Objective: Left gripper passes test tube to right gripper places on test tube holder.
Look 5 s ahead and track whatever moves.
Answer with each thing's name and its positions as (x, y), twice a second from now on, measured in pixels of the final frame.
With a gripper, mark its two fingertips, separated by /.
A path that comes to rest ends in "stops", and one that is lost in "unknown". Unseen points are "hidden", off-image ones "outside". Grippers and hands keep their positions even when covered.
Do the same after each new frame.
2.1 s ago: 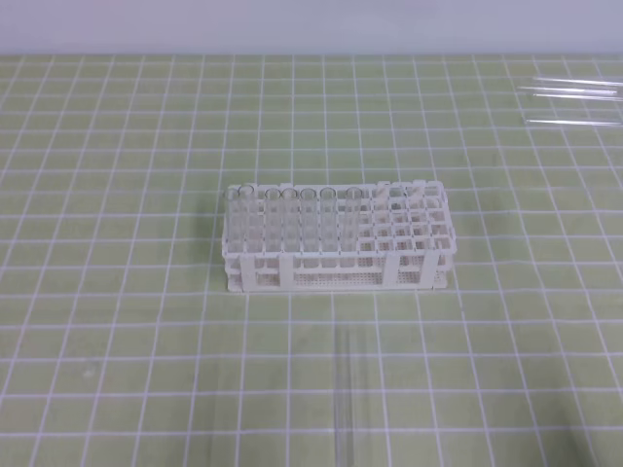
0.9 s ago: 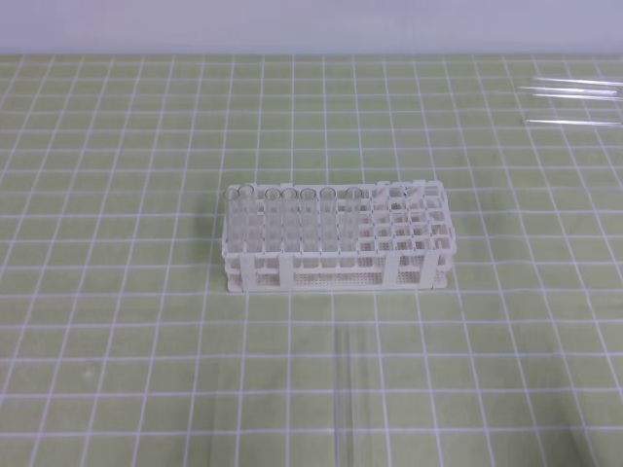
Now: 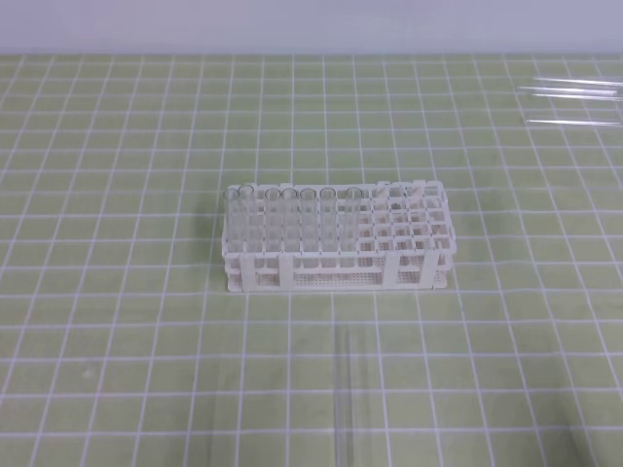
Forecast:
left gripper: outside outside outside outside outside outside (137, 301)/(148, 316) (258, 352)/(280, 354) (296, 420)/(334, 423) (309, 444)/(362, 457) (321, 452)/(364, 461)

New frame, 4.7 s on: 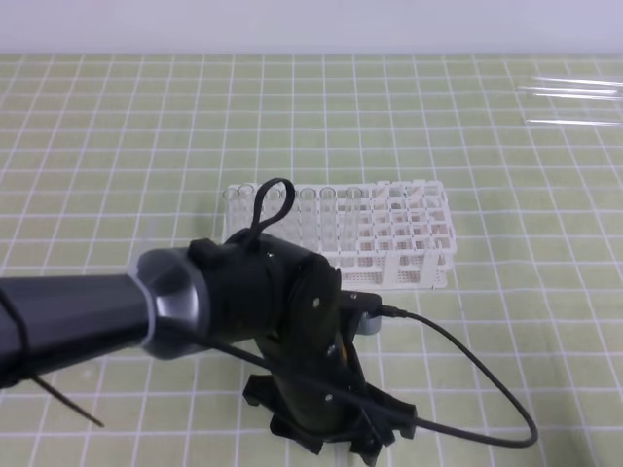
clear glass test tube: (343, 399) (343, 399) (343, 400) (385, 334) (320, 305) (294, 315) (295, 319) (295, 318) (340, 316) (370, 309) (383, 299)
left gripper: (316, 452)/(371, 464) (324, 451)/(360, 460) (327, 456)/(349, 463) (373, 395)/(397, 404) (293, 364)/(313, 380) (257, 357)/(274, 378) (257, 355)/(274, 377) (259, 353)/(275, 376) (306, 350)/(322, 373) (339, 344)/(356, 366) (354, 336)/(371, 359)

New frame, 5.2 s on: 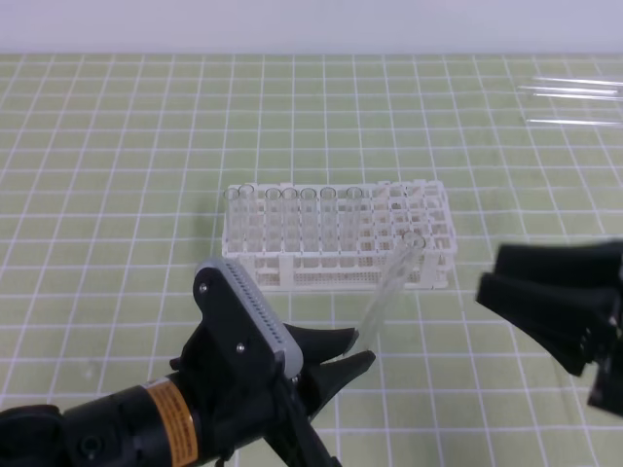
clear glass test tube: (386, 295) (390, 279) (388, 273) (387, 271) (387, 272) (387, 272) (387, 271) (389, 269) (391, 267) (392, 266) (394, 262)
left gripper: (357, 334)/(375, 356) (368, 322)/(386, 343) (370, 317)/(388, 339) (372, 315)/(390, 337) (373, 316)/(391, 338) (372, 316)/(390, 337) (371, 318)/(389, 339) outside outside outside outside
right gripper: (479, 288)/(498, 257) (438, 279)/(454, 228) (386, 275)/(400, 212) (377, 267)/(387, 221) (377, 262)/(384, 229) (373, 246)/(379, 214) (369, 246)/(375, 218) (371, 240)/(378, 214) (374, 235)/(381, 209) (375, 231)/(383, 206) (376, 229)/(385, 205)

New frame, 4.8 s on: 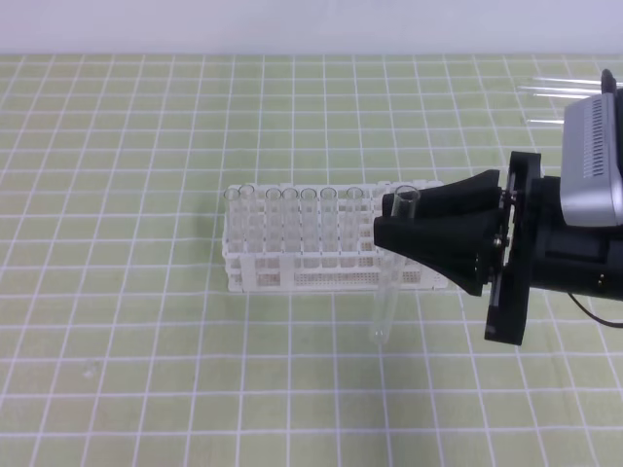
clear glass test tube: (392, 266) (397, 258) (463, 194) (491, 153) (447, 160) (389, 179) (365, 193) (364, 202) (366, 205) (368, 218) (370, 228)
right gripper: (375, 231)/(384, 206) (378, 227)/(386, 202) (440, 154)/(458, 133) (468, 106)/(493, 90) (428, 104)/(455, 95) (373, 132)/(398, 121) (350, 152)/(374, 141) (349, 164)/(372, 153) (351, 165)/(376, 154) (355, 167)/(385, 154) (369, 151)/(400, 136)

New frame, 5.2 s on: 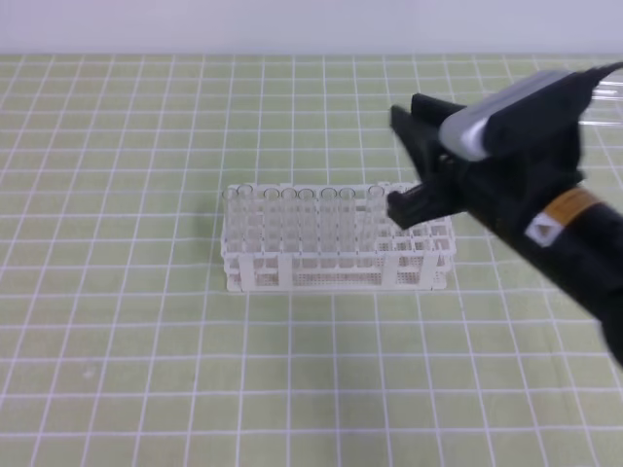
right gripper: (393, 115)/(415, 102) (605, 156)/(619, 142) outside outside outside outside outside outside outside outside outside

